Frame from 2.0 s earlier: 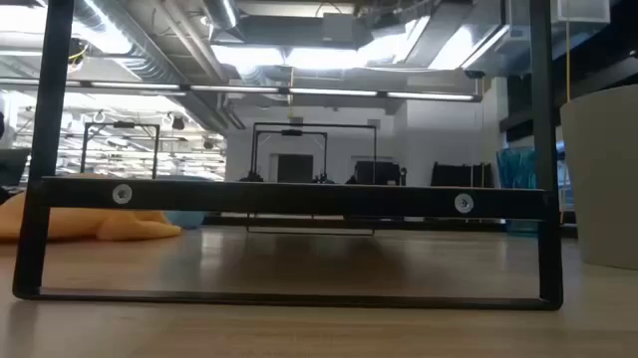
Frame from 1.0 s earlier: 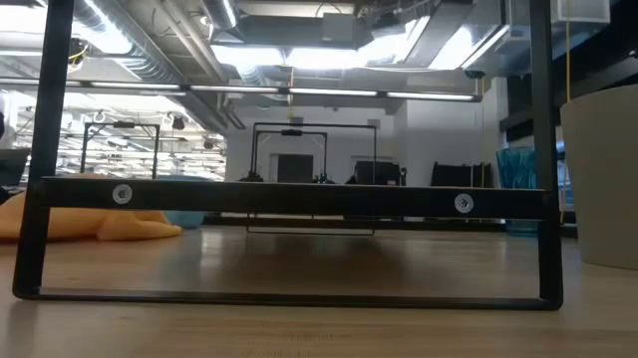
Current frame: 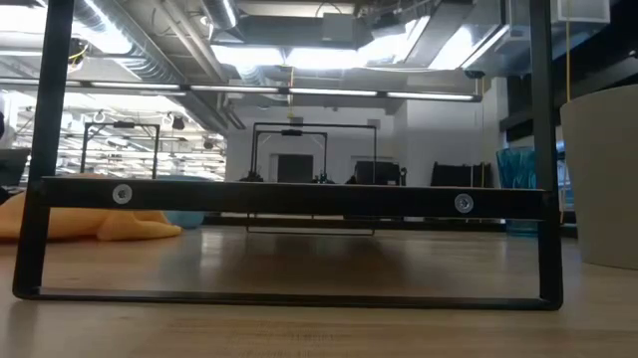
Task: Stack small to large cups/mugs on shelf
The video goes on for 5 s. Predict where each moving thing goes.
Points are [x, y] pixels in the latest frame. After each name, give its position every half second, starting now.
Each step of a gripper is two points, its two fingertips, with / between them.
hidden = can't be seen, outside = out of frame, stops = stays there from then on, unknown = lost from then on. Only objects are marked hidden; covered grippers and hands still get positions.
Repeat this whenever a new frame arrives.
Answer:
robot's right gripper: outside outside outside outside outside [461, 7]/[465, 10] [499, 52]/[507, 53] [497, 92]/[503, 92] [500, 107]/[507, 108] [504, 119]/[511, 119] [503, 147]/[511, 146]

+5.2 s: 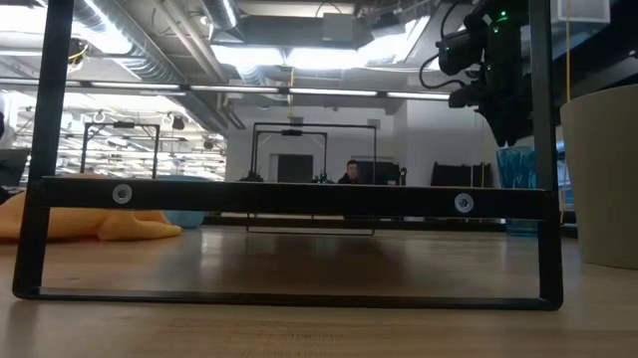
translucent blue tumbler: [521, 190] [521, 190] [522, 190] [524, 190] [528, 189] [521, 184] [492, 158] [453, 120] [417, 99] [370, 93] [357, 97]
robot's right gripper: [501, 147]/[509, 146] [501, 147]/[508, 146] [506, 160]/[514, 158] [507, 164]/[515, 163] [508, 162]/[511, 161] [505, 161]/[506, 161] [470, 126]/[471, 126] [441, 79]/[441, 79] [416, 56]/[416, 56] [369, 53]/[369, 54] [332, 65]/[332, 66]

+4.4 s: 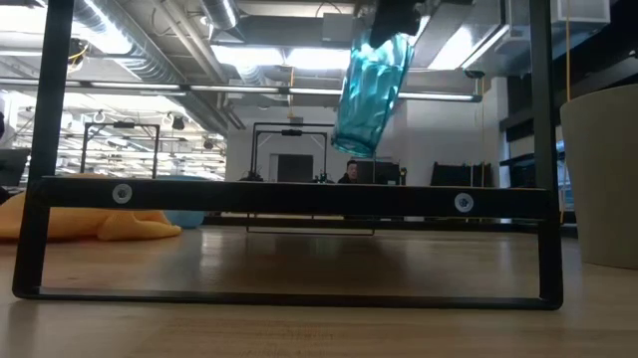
translucent blue tumbler: [372, 92] [359, 97] [345, 101] [332, 105] [330, 109] [327, 123] [329, 133] [315, 131] [317, 134] stops
robot's right gripper: [372, 48]/[372, 49] [335, 65]/[335, 66] [329, 63]/[329, 63] [330, 65]/[330, 66] [329, 65]/[330, 66] [323, 85]/[323, 86] [326, 99]/[326, 100] [313, 96]/[313, 96] [315, 100]/[316, 101] [318, 99]/[319, 102] [321, 84]/[323, 89]

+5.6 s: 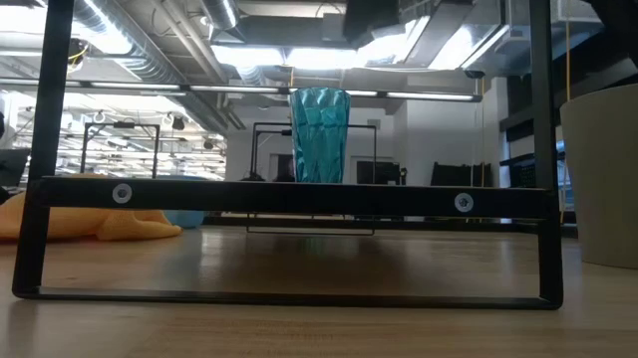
robot's right gripper: [345, 37]/[349, 42] outside outside outside outside outside outside outside [443, 28]/[452, 37] [364, 62]/[374, 72] [317, 86]/[327, 96]

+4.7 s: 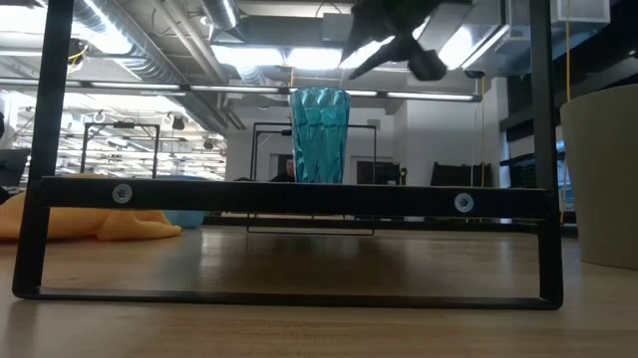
robot's right gripper: [337, 68]/[346, 79] [317, 91]/[326, 101] [322, 96]/[322, 96] [323, 98]/[324, 98] [321, 107]/[322, 108] [322, 109]/[322, 109] [332, 92]/[336, 97] [451, 83]/[460, 87] [523, 76]/[541, 81] [593, 54]/[631, 58] [636, 43]/outside

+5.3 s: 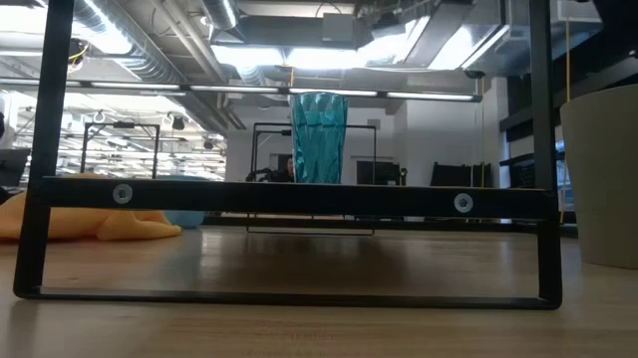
beige cup: [622, 176] [622, 176] [622, 176] [621, 176] [614, 175] [581, 173] [506, 104] [442, 92] [384, 96] [325, 99] [322, 116]
robot's right gripper: [634, 47]/outside [636, 101]/outside outside outside outside [617, 134]/[620, 134] [538, 76]/[539, 76] [457, 58]/[458, 58] [385, 65]/[386, 66] [349, 88]/[350, 89] [345, 102]/[347, 102]

